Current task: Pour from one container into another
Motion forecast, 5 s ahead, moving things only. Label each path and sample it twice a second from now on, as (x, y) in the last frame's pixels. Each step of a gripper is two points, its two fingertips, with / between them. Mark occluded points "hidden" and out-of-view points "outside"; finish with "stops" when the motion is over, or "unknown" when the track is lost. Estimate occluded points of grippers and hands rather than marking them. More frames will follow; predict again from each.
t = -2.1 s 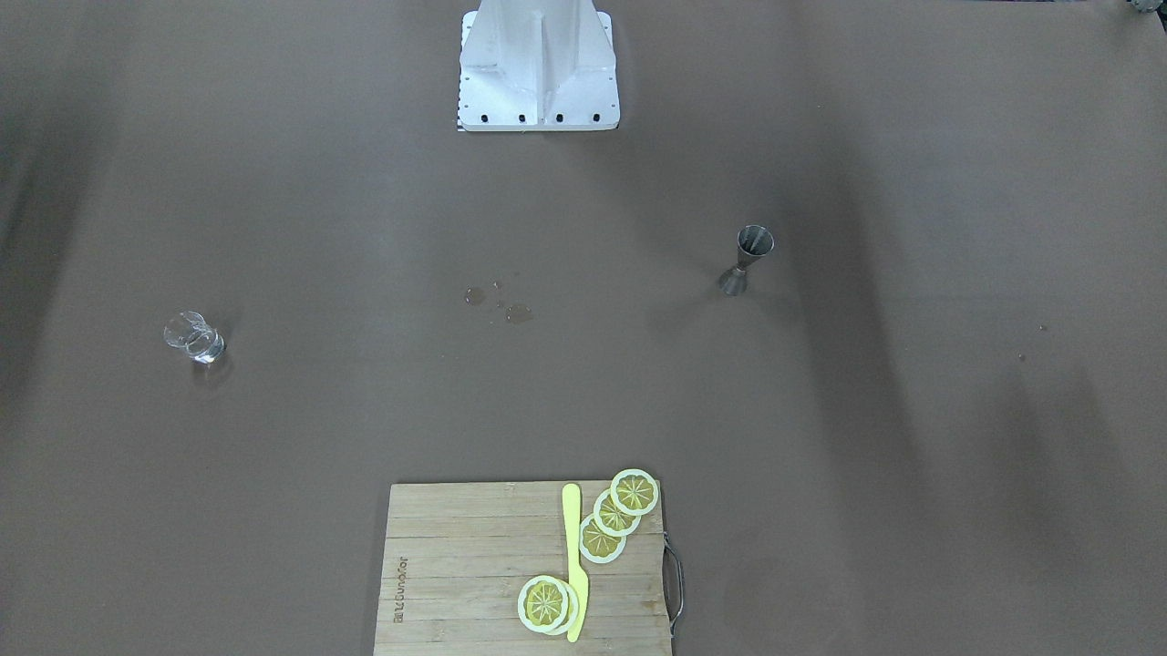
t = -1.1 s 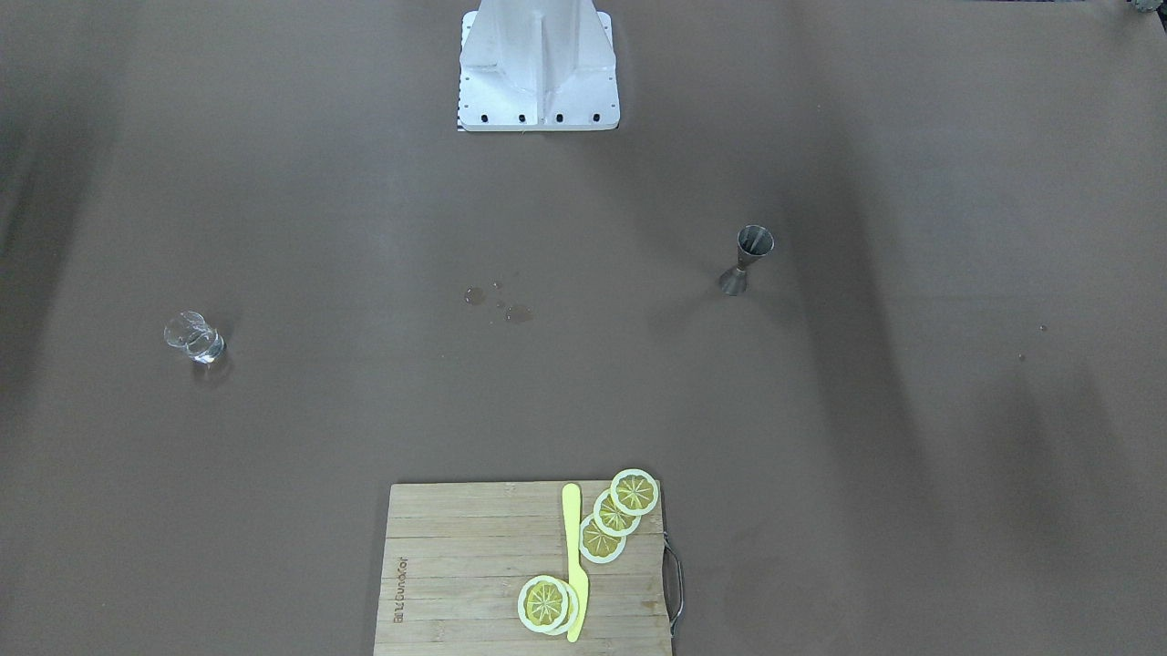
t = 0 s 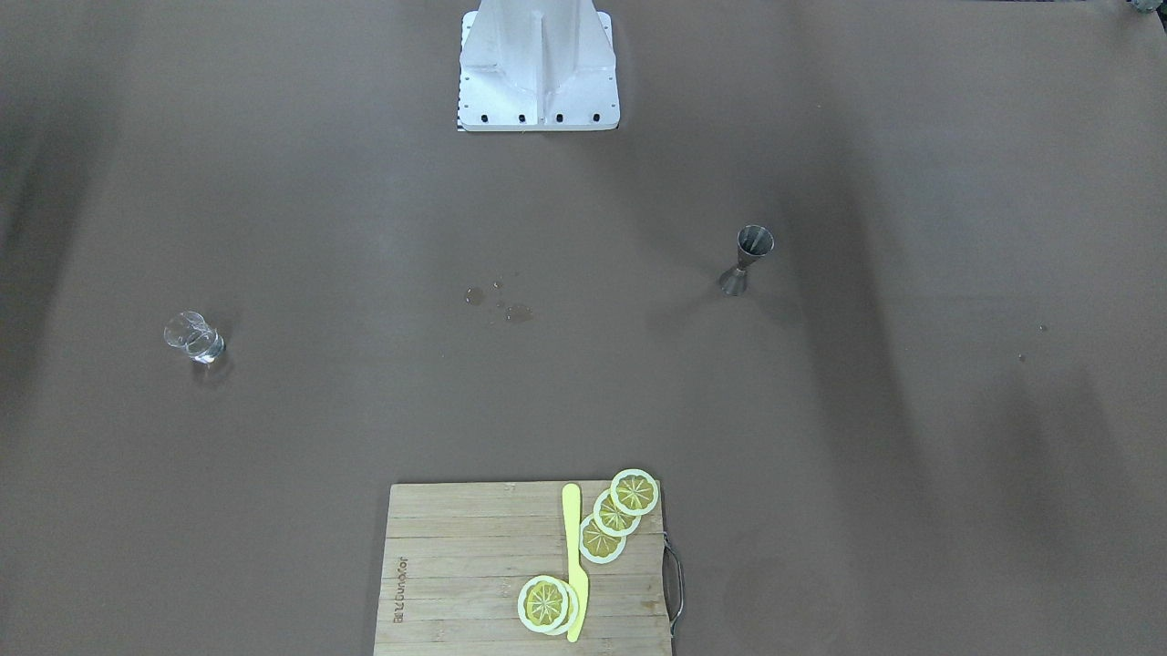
robot's left gripper: outside outside outside outside outside outside outside/(1164, 219) (1161, 204)/(1096, 208) (1063, 216)/(993, 213) (1000, 218)/(929, 206) (874, 210)/(808, 198)
robot's right gripper: outside outside outside outside outside outside outside (12, 195)/outside (39, 202)/outside (59, 213)/(18, 289) (87, 218)/(39, 289)

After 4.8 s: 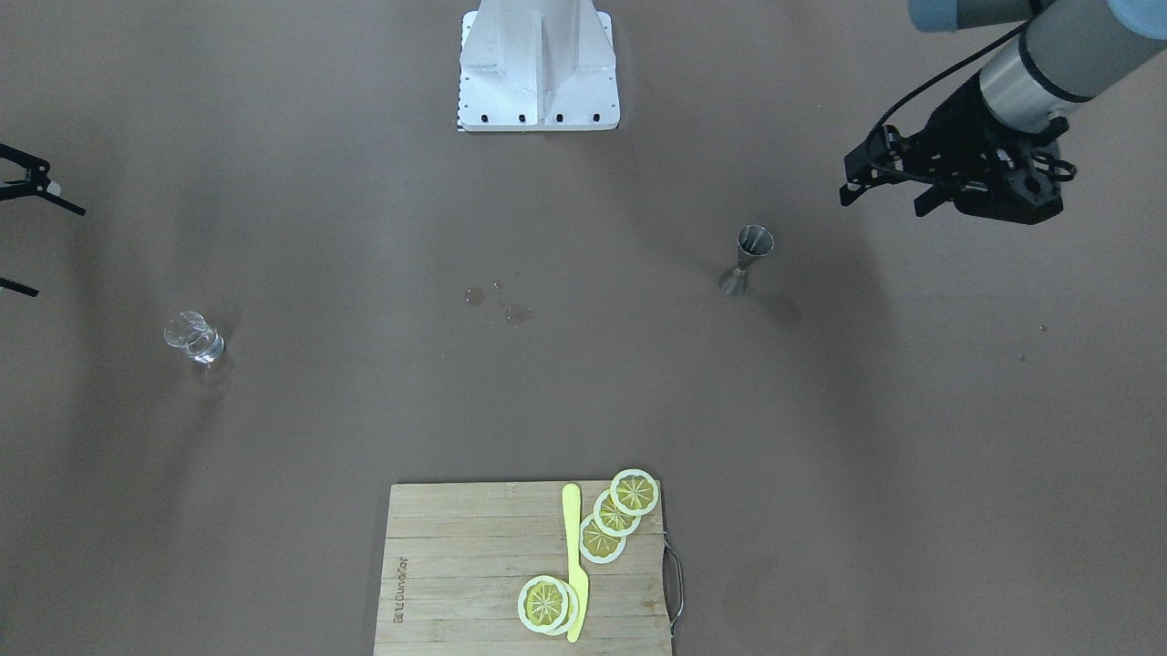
robot's left gripper: (909, 209)/(841, 199) (837, 206)/(774, 188) (804, 169)/(739, 149) (803, 171)/(733, 158) (800, 174)/(728, 165) (770, 174)/(705, 165) (759, 172)/(699, 165) (783, 178)/(720, 180) (787, 189)/(726, 193) (770, 204)/(712, 209) (764, 227)/(705, 235)
robot's right gripper: (81, 214)/(37, 288) (86, 214)/(35, 280) (82, 209)/(33, 270) (91, 227)/(44, 288) (111, 259)/(70, 319) (137, 283)/(101, 343) (161, 289)/(129, 348) (185, 300)/(152, 357) (196, 312)/(162, 368) (209, 314)/(176, 369) (217, 315)/(185, 368)

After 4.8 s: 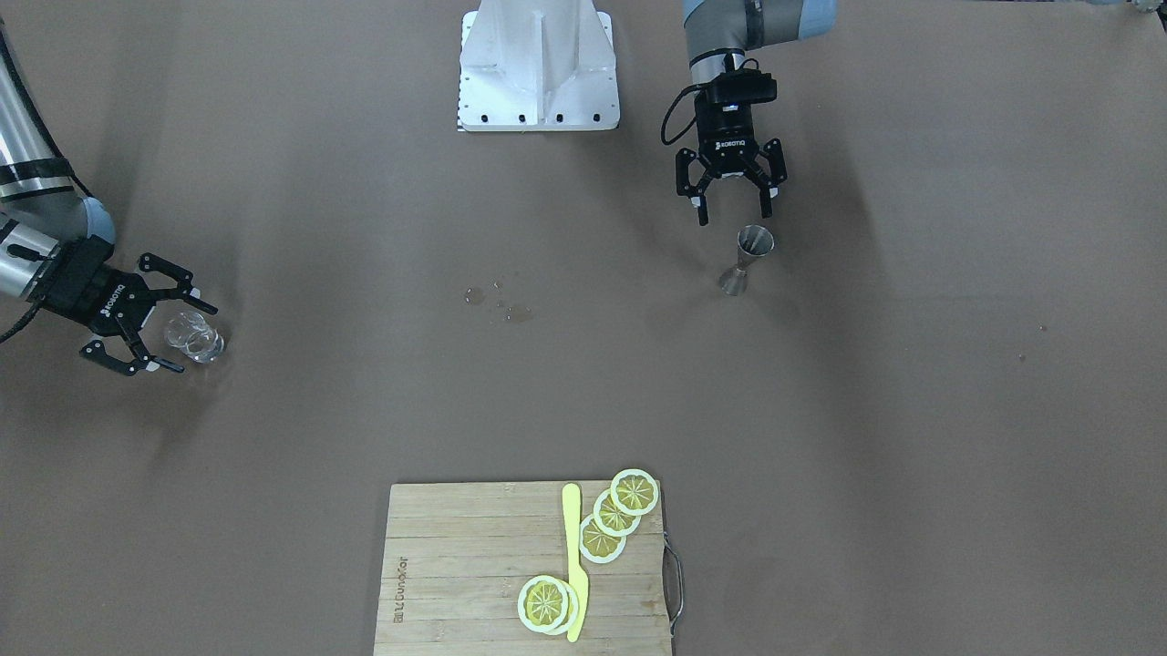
small clear glass cup: (195, 337) (195, 337) (195, 337) (195, 337) (195, 337) (196, 336) (199, 334) (201, 332) (194, 324) (179, 310) (169, 301)
robot's left gripper: (766, 218)/(707, 225) (766, 240)/(708, 249) (768, 250)/(711, 259) (770, 262)/(715, 272) (772, 269)/(724, 278) (774, 273)/(731, 282) (773, 275)/(733, 283) (770, 276)/(737, 283) (763, 278)/(742, 283) (762, 273)/(748, 276) (750, 261)/(736, 262)
robot's right gripper: (214, 315)/(183, 369) (220, 317)/(190, 367) (218, 320)/(191, 365) (217, 322)/(192, 364) (217, 324)/(194, 363) (217, 324)/(194, 363) (217, 329)/(198, 360) (219, 328)/(201, 358) (224, 320)/(205, 352) (214, 304)/(193, 340) (200, 289)/(177, 328)

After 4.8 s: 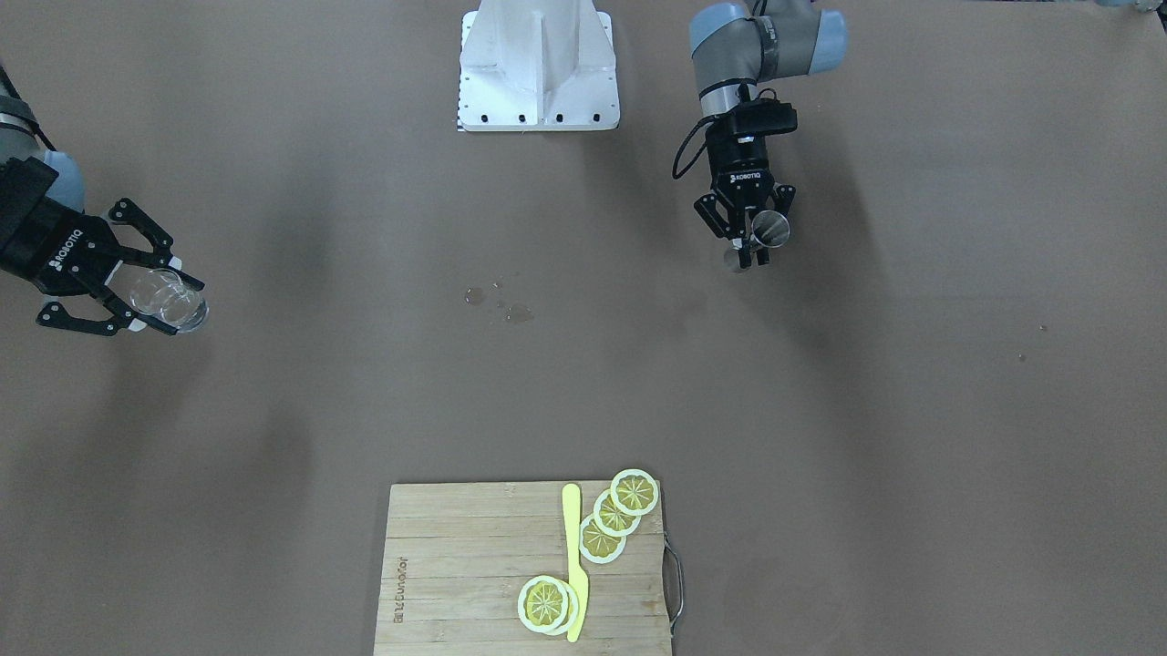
small clear glass cup: (170, 301) (169, 303) (168, 305) (177, 305) (215, 302) (254, 298) (285, 295) (287, 294) (289, 294) (280, 286) (293, 259)
steel double-cone jigger: (757, 241) (734, 229) (712, 218) (692, 210) (683, 213) (673, 216) (656, 221) (607, 231) (557, 241) (541, 238) (538, 231)
robot's left gripper: (762, 265)/(748, 267) (729, 255)/(714, 254) (713, 250)/(698, 248) (690, 231)/(675, 227) (694, 238)/(678, 233) (700, 248)/(685, 244) (658, 260)/(644, 255) (597, 288)/(585, 279) (536, 270)/(528, 259) (532, 257)/(525, 246) (534, 257)/(527, 246)
robot's right gripper: (202, 291)/(178, 330) (204, 291)/(180, 330) (204, 293)/(180, 333) (204, 296)/(179, 336) (260, 287)/(239, 329) (303, 284)/(283, 327) (316, 284)/(298, 325) (322, 282)/(304, 323) (317, 284)/(299, 326) (286, 296)/(265, 337) (321, 249)/(301, 291)

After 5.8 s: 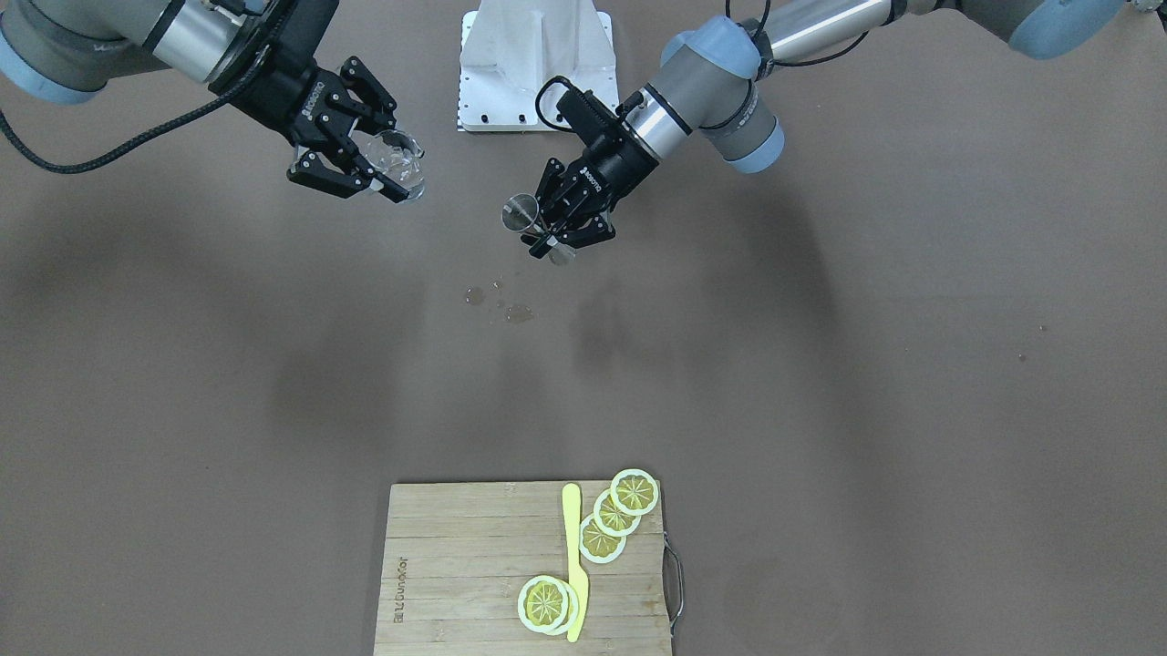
small clear glass cup: (396, 166) (410, 167) (424, 169) (436, 186) (447, 204) (453, 211) (455, 209) (457, 208) (462, 205) stops
robot's right gripper: (420, 162)/(406, 198) (432, 150)/(420, 182) (440, 167)/(431, 196) (445, 190)/(438, 219) (457, 209)/(451, 239) (464, 210)/(459, 240) (464, 208)/(459, 239) (458, 207)/(454, 237) (468, 205)/(464, 234) stops

